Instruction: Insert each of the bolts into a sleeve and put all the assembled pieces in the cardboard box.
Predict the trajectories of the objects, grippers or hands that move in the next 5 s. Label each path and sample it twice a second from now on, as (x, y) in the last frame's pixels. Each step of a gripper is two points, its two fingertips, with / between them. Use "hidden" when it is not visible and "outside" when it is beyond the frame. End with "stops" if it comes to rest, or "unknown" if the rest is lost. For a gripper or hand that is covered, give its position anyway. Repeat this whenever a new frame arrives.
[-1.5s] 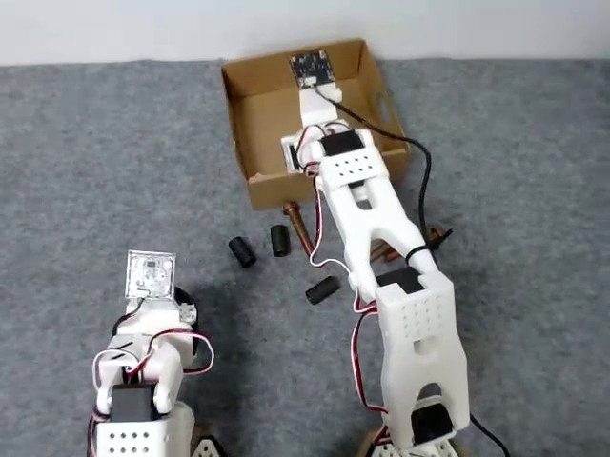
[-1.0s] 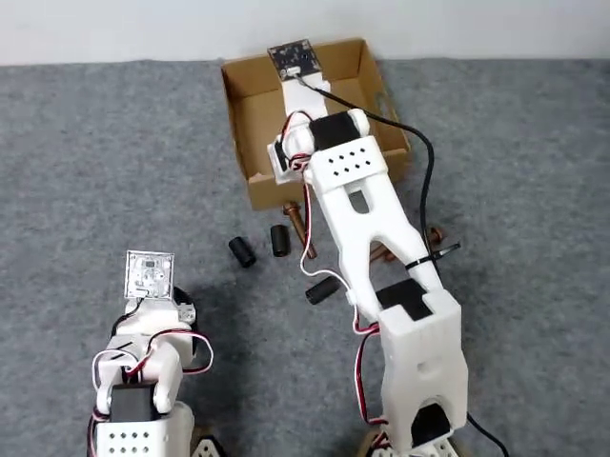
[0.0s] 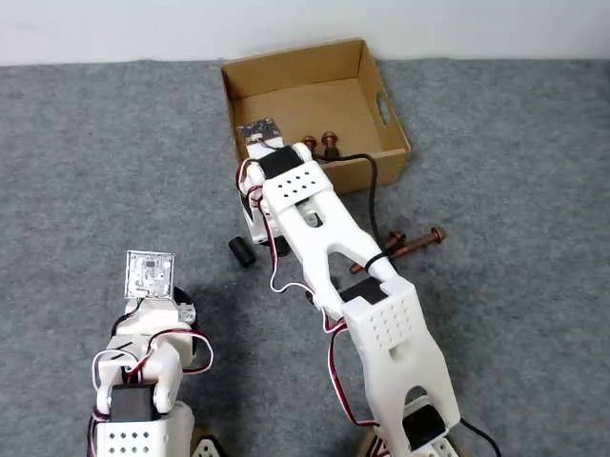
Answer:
black sleeve: (280, 240) (281, 239) (282, 238) (306, 240) (342, 252) hidden (447, 297) stops
left gripper: (172, 288)/(178, 288) (172, 288)/(178, 288) (172, 288)/(178, 288) (172, 288)/(178, 288) (172, 288)/(178, 288) (175, 289)/(183, 289) (182, 282)/(190, 284) (209, 251)/(221, 253) (250, 208)/(269, 210) (272, 209)/(301, 209) (282, 219)/(307, 217)
right gripper: (267, 243)/(293, 238) (269, 241)/(292, 237) (272, 239)/(291, 236) (296, 240)/(315, 239) (366, 266)/(384, 270) (422, 292)/(437, 302) (432, 291)/(450, 304) stops

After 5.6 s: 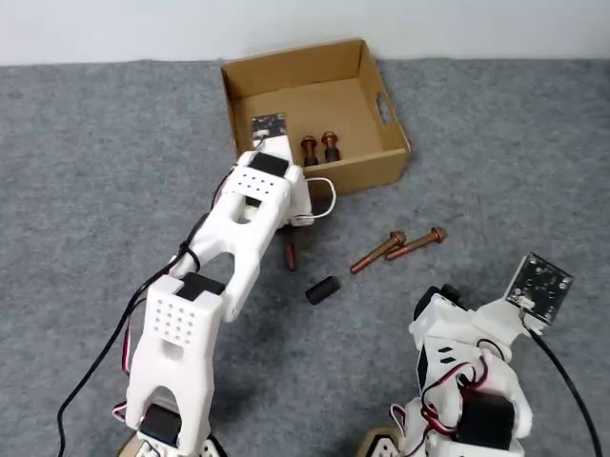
black sleeve: (447, 297) (420, 296) (391, 296) (356, 305) (325, 319) (307, 325) (294, 327) (294, 321) (294, 321) (307, 310) (321, 298)
copper bolt: (290, 238) (305, 199) (307, 191) (288, 225) (275, 247) (271, 265) (265, 281) (265, 277) (274, 288) (297, 287) (320, 286)
left gripper: (284, 228)/(296, 228) (298, 188)/(312, 189) (300, 177)/(315, 179) (281, 206)/(298, 209) (264, 227)/(282, 230) (257, 246)/(275, 248) (249, 263)/(268, 265) (249, 257)/(268, 259) (257, 272)/(276, 274) (232, 268)/(247, 271) (207, 264)/(217, 267)
right gripper: (435, 288)/(455, 303) (407, 291)/(428, 301) (377, 294)/(401, 299) (343, 305)/(367, 304) (312, 320)/(336, 314) (292, 323)/(315, 312) (278, 324)/(300, 308) (276, 319)/(299, 304) (279, 321)/(300, 303) (294, 307)/(317, 292) (308, 293)/(333, 281)

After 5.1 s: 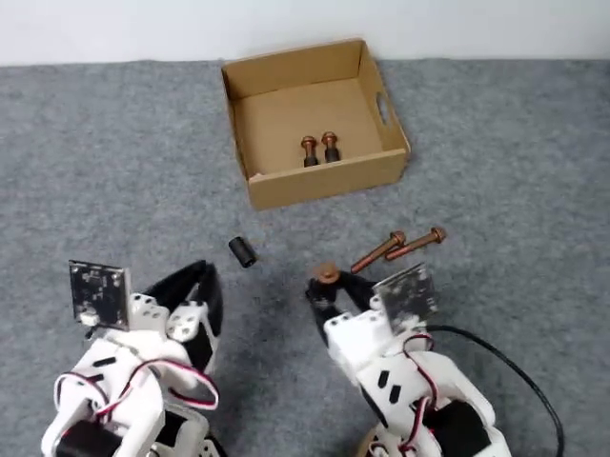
black sleeve: (324, 296) hidden hidden hidden (297, 165) (276, 168) hidden (278, 168) (276, 169) (276, 169) hidden
copper bolt: (325, 286) (345, 229) (339, 144) (316, 137) (300, 155) (275, 161) (277, 160) (277, 160) (276, 160) (276, 160) hidden
copper bolt with black sleeve: (332, 153) (332, 153) hidden hidden hidden hidden (358, 149) stops
left gripper: (202, 263)/(212, 267) (183, 277)/(192, 279) (175, 284)/(183, 285) (168, 283)/(175, 284) (166, 283)/(173, 284) (143, 283)/(151, 283) stops
right gripper: (311, 290)/(336, 279) (330, 224)/(356, 221) (323, 144)/(345, 143) (307, 144)/(326, 141) (295, 162)/(315, 159) (293, 167)/(321, 160) (256, 211)/(282, 200) (227, 252)/(252, 239) (231, 259)/(254, 245) (238, 248)/(254, 239) (253, 214)/(270, 208)

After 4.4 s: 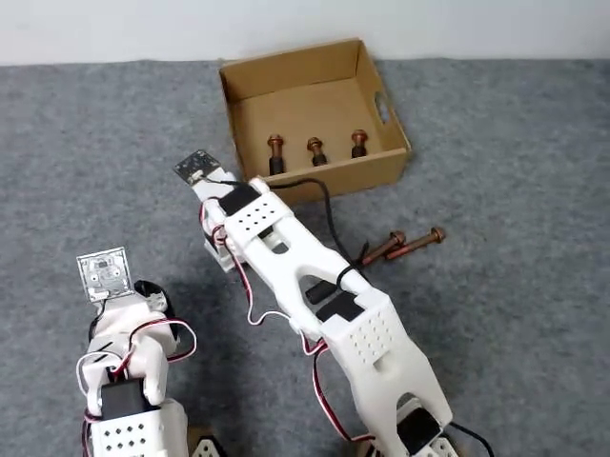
left gripper: (138, 283)/(147, 283) (138, 283)/(147, 283) (138, 283)/(147, 283) (146, 281)/(154, 281) (206, 267)/(217, 270) (266, 252)/(280, 259) (326, 238)/(343, 248) (344, 239)/(361, 250) (363, 240)/(378, 253) (374, 241)/(386, 253) (374, 225)/(385, 235)
right gripper: (234, 255)/(251, 246) (250, 221)/(267, 214) (289, 189)/(307, 188) (441, 268)/(458, 276) (441, 279)/(459, 289) (440, 289)/(460, 301) (439, 300)/(460, 314) stops

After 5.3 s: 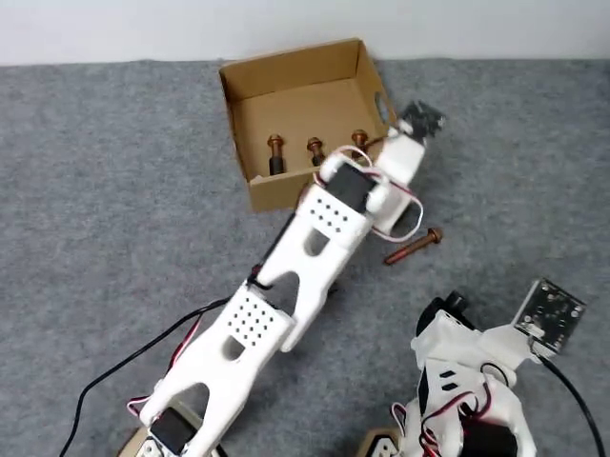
black sleeve: (453, 306) (430, 304) (404, 302) (367, 300) (341, 305) (315, 310) (300, 305) (298, 306) (295, 309) (301, 306) (360, 275)
copper bolt: hidden (393, 139) (373, 129) (323, 182) (308, 216) (293, 249) (274, 245) (285, 267) (290, 292) (304, 298) (364, 268)
left gripper: (374, 211)/(385, 220) (387, 132)/(401, 140) (370, 113)/(388, 123) (315, 166)/(335, 175) (298, 201)/(315, 208) (280, 235)/(296, 242) (260, 233)/(277, 237) (271, 256)/(289, 260) (277, 286)/(296, 291) (270, 305)/(315, 327) (207, 274)/(216, 277)
right gripper: (439, 300)/(460, 314) (417, 301)/(438, 311) (390, 302)/(415, 307) (353, 304)/(378, 302) (327, 308)/(352, 301) (302, 312)/(326, 299) (288, 310)/(312, 297) (286, 311)/(310, 296) (285, 315)/(306, 297) (290, 310)/(319, 290) (349, 267)/(378, 263)

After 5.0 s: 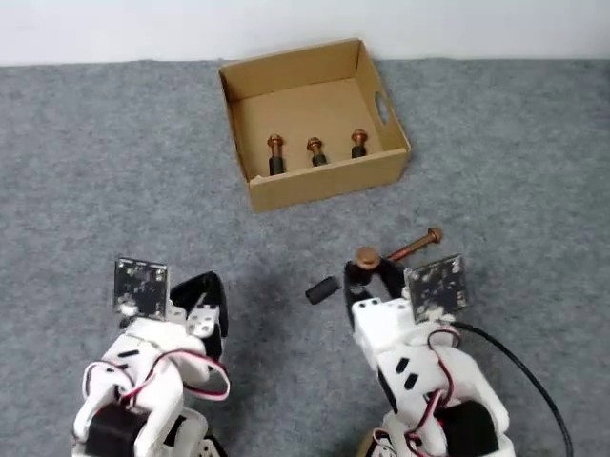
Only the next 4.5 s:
black sleeve: (360, 275) hidden hidden hidden hidden (332, 152) hidden hidden hidden (333, 153)
copper bolt: (364, 268) (364, 212) (343, 132) (346, 138) (344, 145) (331, 151) hidden (332, 151) stops
left gripper: (207, 274)/(216, 277) (194, 288)/(202, 290) (188, 290)/(195, 292) (187, 290)/(194, 292) (185, 290)/(193, 292) (178, 290)/(186, 291) stops
right gripper: (349, 267)/(378, 263) (349, 205)/(374, 204) (327, 132)/(351, 129) (336, 144)/(356, 140) (338, 149)/(360, 145) (338, 145)/(363, 141) (331, 175)/(356, 174) (313, 257)/(339, 261) (312, 269)/(334, 277) (311, 282)/(328, 293)

